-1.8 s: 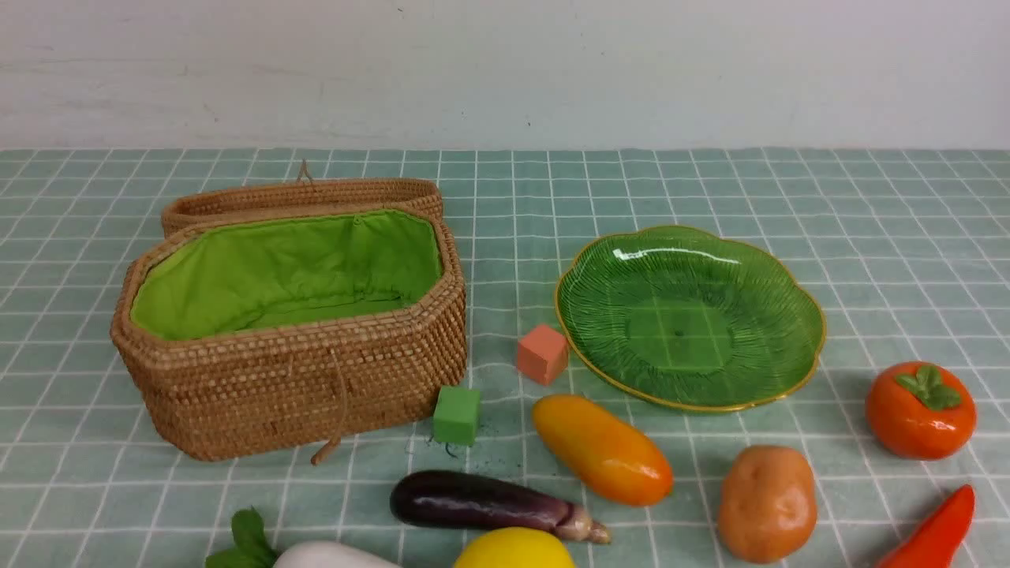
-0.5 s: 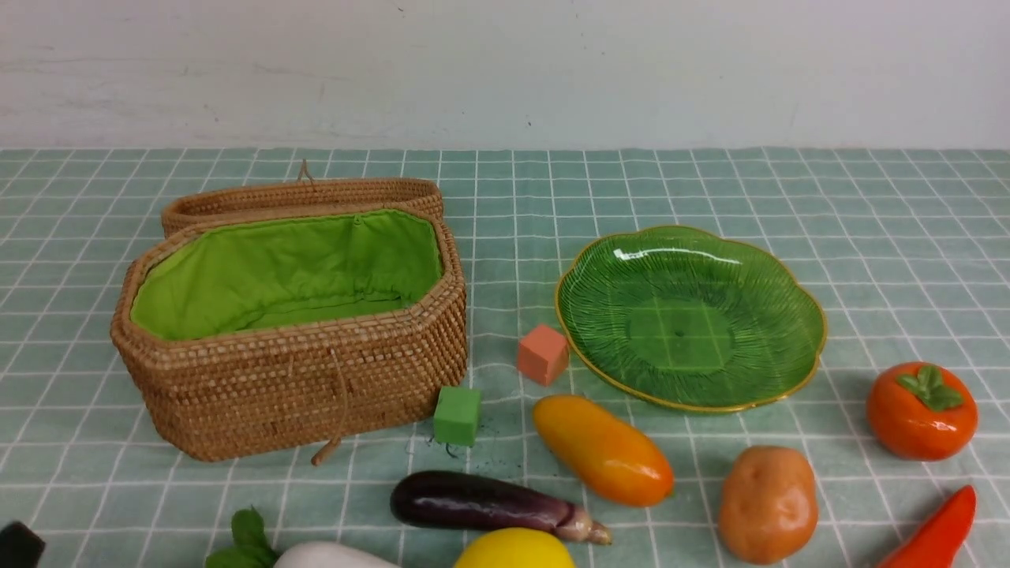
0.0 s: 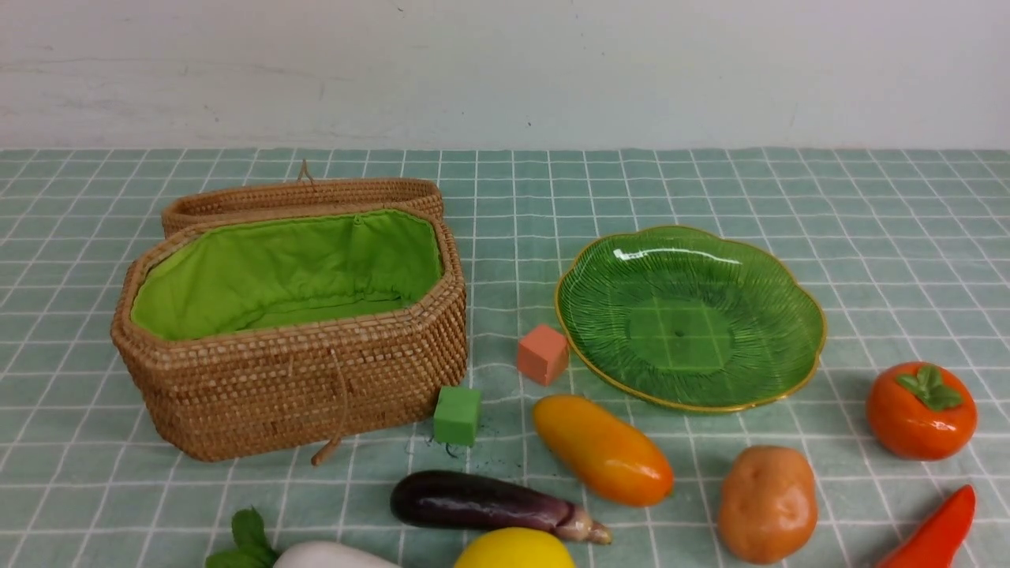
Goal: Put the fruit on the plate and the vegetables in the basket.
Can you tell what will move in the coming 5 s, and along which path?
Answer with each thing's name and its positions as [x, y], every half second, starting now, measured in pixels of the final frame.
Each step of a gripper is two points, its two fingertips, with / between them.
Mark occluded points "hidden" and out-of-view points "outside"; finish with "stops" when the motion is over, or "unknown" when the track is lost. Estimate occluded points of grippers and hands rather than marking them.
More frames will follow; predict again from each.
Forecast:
white radish with green leaves: [320, 563] [320, 563] [320, 563] [320, 563] [320, 563] [320, 563] [318, 564] [313, 565] [338, 497] [241, 264] [270, 268]
robot's left gripper: outside outside outside outside outside [261, 559]/[328, 501] outside/[351, 545] outside/[364, 562] [308, 554]/[374, 492] [180, 256]/[213, 179] [241, 266]/[272, 194]

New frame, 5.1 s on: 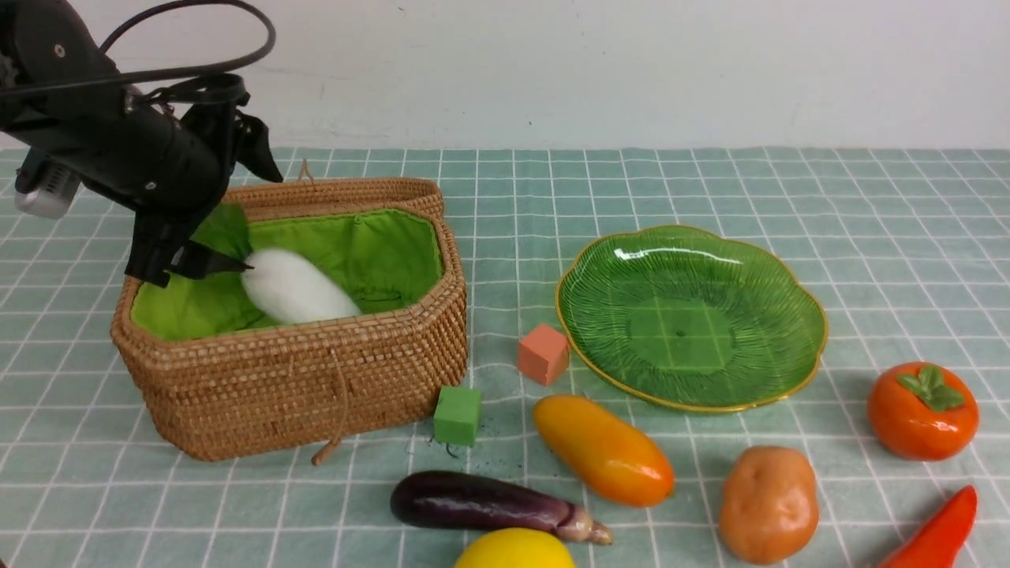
white radish with green leaves: [284, 282] [282, 320] [282, 320] [282, 320] [282, 320] [282, 320] [282, 320] hidden [282, 320] hidden hidden
yellow lemon: [514, 562] [514, 562] [514, 562] [520, 562] [553, 522] [657, 317] [702, 281] [698, 320] [680, 329] [660, 336] [664, 332]
robot's left gripper: [239, 264]/[274, 185] [293, 263]/[369, 237] [520, 492]/outside [498, 537]/outside [504, 544]/outside [571, 369]/[601, 449] [681, 269]/[723, 320] [662, 298]/[713, 356] [547, 304]/[580, 357] [483, 438]/[472, 499] [484, 522]/outside

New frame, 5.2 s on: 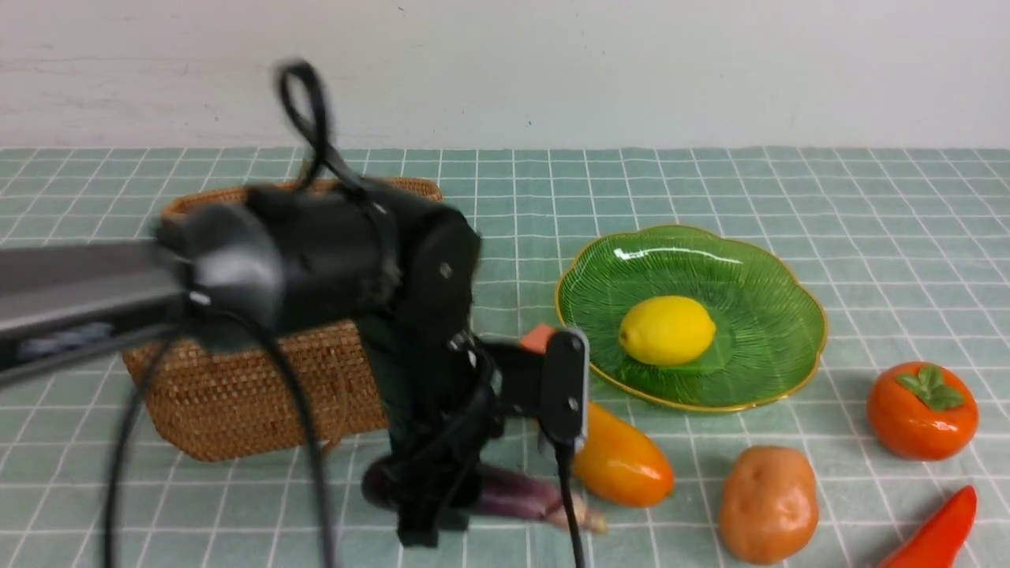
yellow lemon: [666, 330] [666, 339] [666, 347] [665, 344] [674, 359] stops
purple eggplant: [478, 492] [324, 170] hidden hidden hidden hidden hidden hidden hidden hidden hidden
robot's left gripper: [467, 476]/[458, 529] [284, 167]/[303, 216] [248, 222]/[285, 296] outside/[44, 328] outside outside outside outside stops

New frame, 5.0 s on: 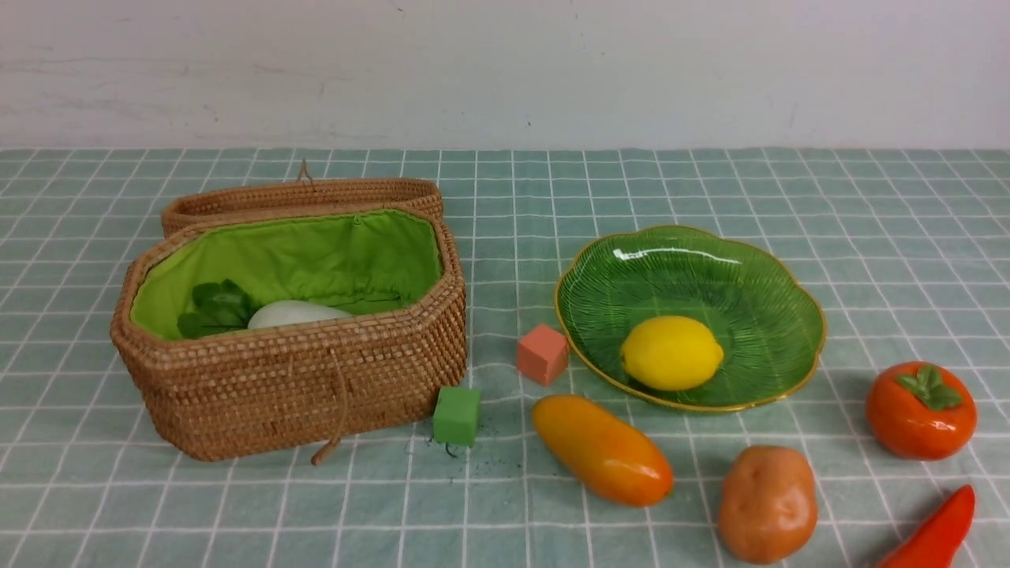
yellow lemon: [672, 353] [671, 353] [669, 352] [669, 352] [669, 352] [669, 352] [669, 352] [666, 352] [657, 351] stops
red-orange persimmon: [920, 410] [920, 410] [920, 410] [920, 410] [914, 405] [897, 342] [843, 251] [752, 283] [755, 300] [763, 310] [759, 308]
robot's right gripper: outside outside outside [976, 363]/outside [920, 368]/[973, 420] [889, 368]/[930, 406] [796, 212]/[834, 240] [732, 259]/[789, 280] [792, 283]/[856, 296] [910, 509]/[997, 559] outside

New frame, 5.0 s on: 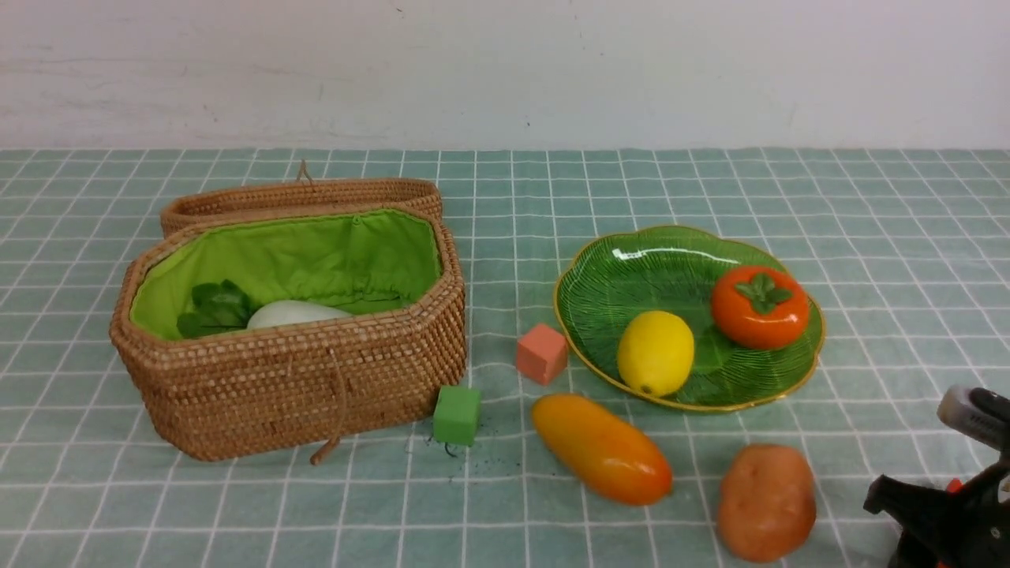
red carrot with green leaves: [925, 549] [882, 252] [610, 270] [338, 287] [283, 290] stops
orange mango: [603, 450] [603, 450] [603, 450] [603, 450] [603, 450] [603, 450] [581, 402] [668, 217] [675, 251] [650, 279] [640, 281]
robot's right gripper: outside [832, 243]/[879, 249] [425, 132]/[461, 118] [272, 187]/[320, 120] [518, 160]/[568, 102] [592, 455]/[643, 398] [568, 469]/[610, 426] [638, 189]/[696, 167] [647, 273]/[706, 268] [711, 223]/[781, 217] [767, 395]/[845, 421]

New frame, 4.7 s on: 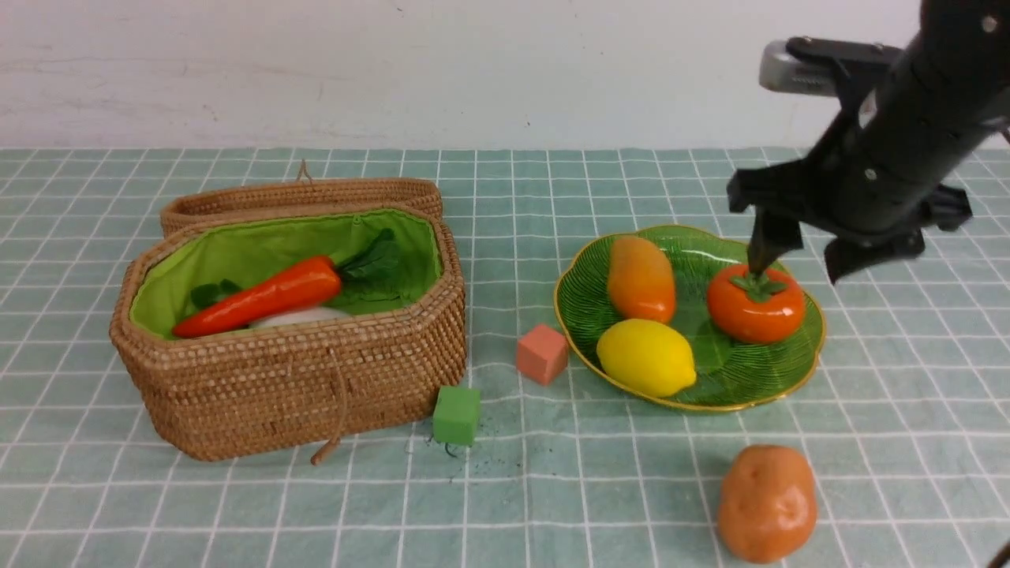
brown potato: [767, 503] [762, 491] [721, 455] [536, 325] [352, 196] [371, 246] [387, 286] stops
robot's right gripper: [754, 263]/[823, 267] [758, 468]/[839, 503] [726, 468]/[793, 494] [628, 245]/[685, 249] [326, 181]/[385, 176] [376, 155]/[438, 146] [691, 258]/[695, 256] [785, 494]/[785, 494] [842, 369]/[842, 369] outside outside

